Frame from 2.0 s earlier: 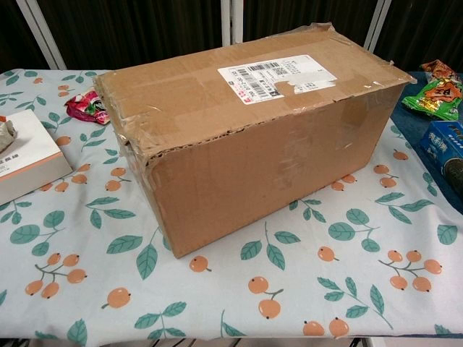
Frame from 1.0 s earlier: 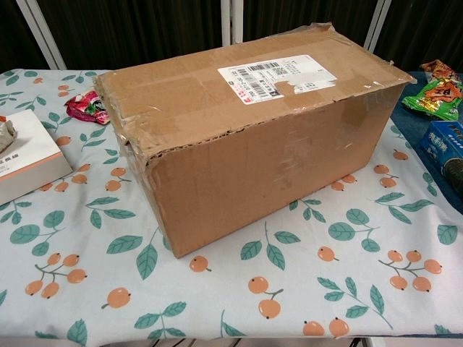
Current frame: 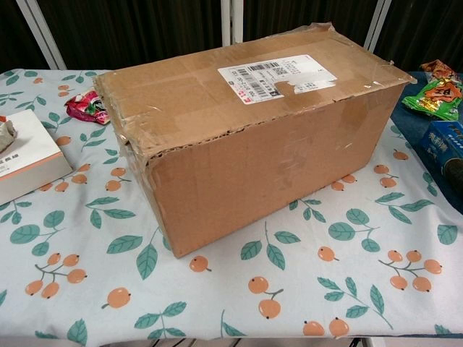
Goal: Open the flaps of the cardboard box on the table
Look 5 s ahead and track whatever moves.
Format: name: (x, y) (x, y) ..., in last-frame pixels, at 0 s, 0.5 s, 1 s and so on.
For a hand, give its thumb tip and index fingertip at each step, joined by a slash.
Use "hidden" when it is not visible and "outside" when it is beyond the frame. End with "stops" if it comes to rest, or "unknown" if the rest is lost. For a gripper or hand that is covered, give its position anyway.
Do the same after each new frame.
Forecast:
brown cardboard box: (248, 129) (249, 129) (251, 129) (252, 114) (258, 111) (267, 156) (258, 142) (258, 142) (258, 142) (257, 140) (253, 130)
right robot hand: outside (292, 28)/(276, 6) (298, 39)/(263, 13) outside outside outside (408, 43)/(386, 0) (348, 80)/(310, 0) (340, 99)/(289, 2) (321, 90)/(273, 8) (305, 25)/(264, 0)

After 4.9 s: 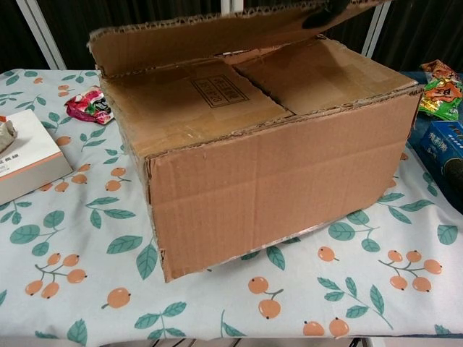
brown cardboard box: (254, 131) (252, 129) (255, 137) (257, 142) (257, 142) (257, 142) (257, 142) (257, 142) (257, 142) (259, 142) (264, 140)
left robot hand: outside outside outside outside (110, 7)/(156, 0) (199, 32)/(251, 0) (262, 75)/(321, 0) (264, 101)/(333, 15) (279, 115)/(349, 37) (297, 118)/(367, 20) (310, 64)/(373, 0)

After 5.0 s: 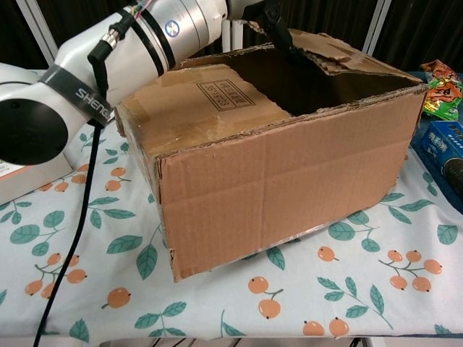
brown cardboard box: (264, 140) (271, 134) (273, 134) (267, 139) (264, 141) (263, 140) (263, 140) (263, 140) (261, 140) (256, 139) (250, 133)
left robot hand: (310, 64)/(373, 0) outside outside outside outside (302, 17)/(336, 0) (279, 99)/(309, 70) (280, 97)/(283, 92) (276, 73)/(258, 92) (278, 64)/(255, 85) outside

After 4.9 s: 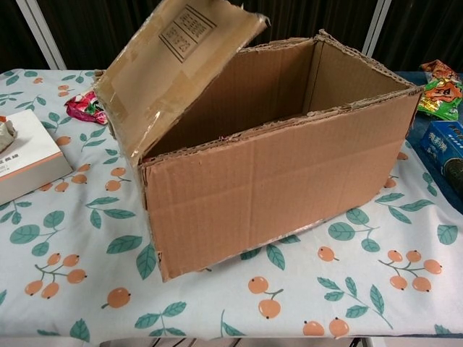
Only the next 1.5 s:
brown cardboard box: (250, 132) (248, 135) (232, 142) (242, 145)

